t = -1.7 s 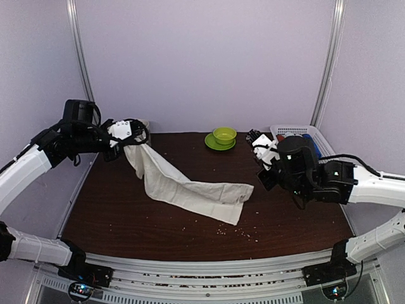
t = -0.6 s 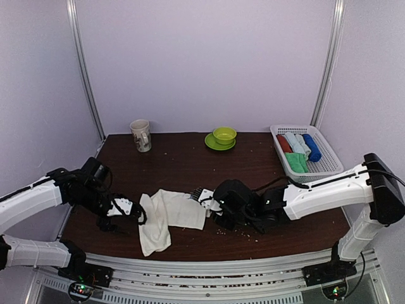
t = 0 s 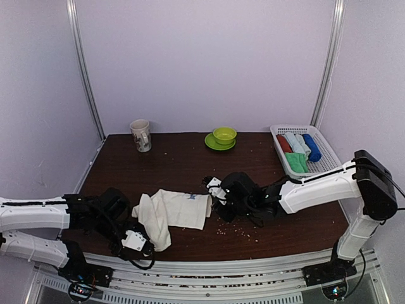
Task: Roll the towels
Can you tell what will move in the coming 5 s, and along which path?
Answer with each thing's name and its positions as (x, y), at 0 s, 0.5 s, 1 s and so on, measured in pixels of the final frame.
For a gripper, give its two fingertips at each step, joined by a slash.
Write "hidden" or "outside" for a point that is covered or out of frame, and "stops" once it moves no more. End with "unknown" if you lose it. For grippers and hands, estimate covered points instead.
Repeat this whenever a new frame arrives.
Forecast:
white towel with blue embroidery: (169, 216) (169, 216) (169, 216) (169, 215) (168, 214) (171, 211) (170, 209) (169, 208) (168, 207) stops
left gripper: (129, 260)/(121, 258) (136, 259)/(131, 259) (144, 257)/(140, 259) (143, 254)/(141, 256) (139, 248)/(137, 250) (138, 222)/(139, 225) (133, 206)/(135, 209) (131, 198)/(132, 200) (129, 191)/(130, 193) (129, 190)/(130, 192) (128, 183)/(129, 186)
right gripper: (212, 207)/(228, 222) (211, 207)/(227, 222) (210, 206)/(226, 222) (210, 210)/(225, 224) (209, 217)/(224, 227) (211, 224)/(221, 230) (211, 229)/(219, 235) (203, 218)/(211, 228) (196, 210)/(203, 223) (191, 218)/(197, 229) (194, 220)/(198, 227)

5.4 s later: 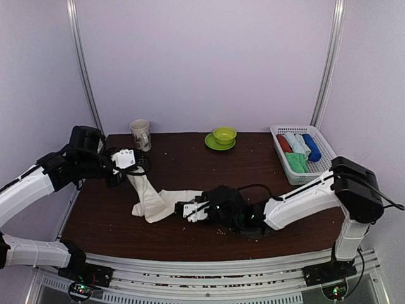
white towel with blue embroidery: (164, 202) (173, 183) (191, 187) (200, 205) (202, 202) (202, 191) (202, 193) (202, 201) (202, 204) stops
left gripper: (127, 175)/(128, 177) (119, 147)/(120, 150) (108, 154)/(110, 157) (122, 180)/(123, 183) (144, 185)/(141, 187) (145, 175)/(142, 177) (141, 181)/(138, 183) (138, 193)/(135, 194) (135, 203)/(132, 205) (135, 209)/(133, 211) (136, 212)/(134, 214)
right gripper: (202, 219)/(204, 221) (219, 178)/(222, 180) (256, 171)/(258, 174) (254, 164)/(256, 167) (246, 177)/(249, 180) (250, 172)/(253, 174) (254, 179)/(256, 181) (255, 189)/(257, 192) (256, 200)/(259, 202) (256, 208)/(259, 210) (259, 211)/(261, 213)

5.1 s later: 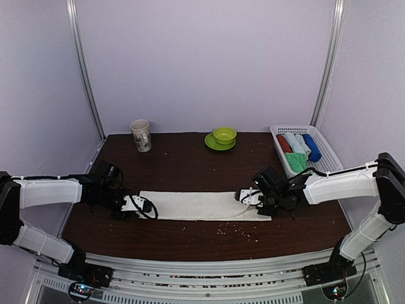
left gripper: (137, 213)/(134, 215) (139, 204)/(132, 208) (142, 195)/(131, 200) (146, 190)/(132, 196) (152, 193)/(138, 200) (155, 199)/(139, 206) stops
right gripper: (259, 212)/(262, 214) (255, 201)/(260, 208) (251, 190)/(258, 202) (253, 190)/(260, 203) (262, 203)/(268, 212) (259, 205)/(267, 213) (258, 206)/(267, 214) (259, 207)/(268, 215) stops

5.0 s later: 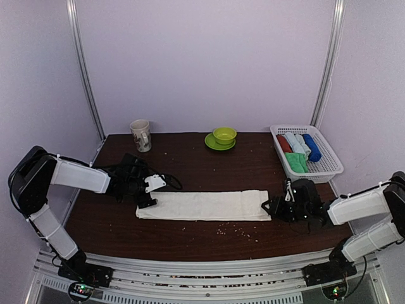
right gripper: (261, 205)/(271, 215) (260, 203)/(269, 214) (260, 202)/(269, 213) (260, 200)/(268, 211) (257, 199)/(267, 210) (255, 201)/(266, 212) (257, 207)/(269, 216) (261, 211)/(270, 218) (263, 215)/(271, 220) (265, 218)/(271, 222) (262, 206)/(269, 212)

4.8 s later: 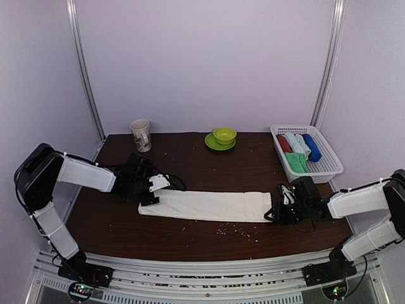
white towel with blue embroidery: (207, 205) (204, 207) (203, 207) (203, 207) (204, 206) (204, 206) (203, 206) (203, 206) (203, 206) (209, 207) (219, 201)
left gripper: (159, 201)/(142, 205) (157, 198)/(141, 203) (155, 198)/(139, 204) (155, 199)/(139, 204) (155, 198)/(139, 203) (152, 199)/(136, 204) (147, 200)/(131, 205) (142, 201)/(126, 206) (141, 196)/(125, 203) (139, 194)/(124, 201) (139, 194)/(123, 201)
right gripper: (265, 216)/(271, 220) (258, 191)/(266, 200) (241, 184)/(248, 195) (238, 188)/(242, 199) (251, 187)/(254, 197) (257, 190)/(260, 199) (258, 197)/(262, 205) (257, 199)/(261, 207) (259, 202)/(264, 209) (267, 203)/(270, 207) (271, 181)/(273, 185)

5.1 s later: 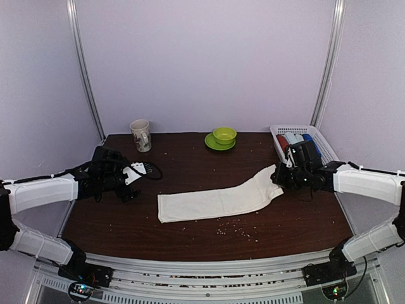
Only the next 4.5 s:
white towel with blue embroidery: (221, 200) (206, 203) (195, 205) (192, 206) (190, 207) (189, 207) stops
left gripper: (139, 194)/(123, 201) (137, 194)/(122, 201) (137, 194)/(121, 201) (137, 194)/(121, 202) (137, 194)/(121, 202) (142, 186)/(125, 195) (155, 173)/(135, 183) (163, 197)/(143, 203) (162, 201)/(143, 207) (156, 201)/(138, 205)
right gripper: (271, 177)/(273, 181) (217, 185)/(219, 189) (180, 192)/(182, 197) (172, 195)/(175, 200) (162, 198)/(166, 204) (166, 193)/(174, 200) (199, 181)/(208, 189) (203, 200)/(213, 207) (205, 203)/(216, 210) (206, 184)/(215, 193)

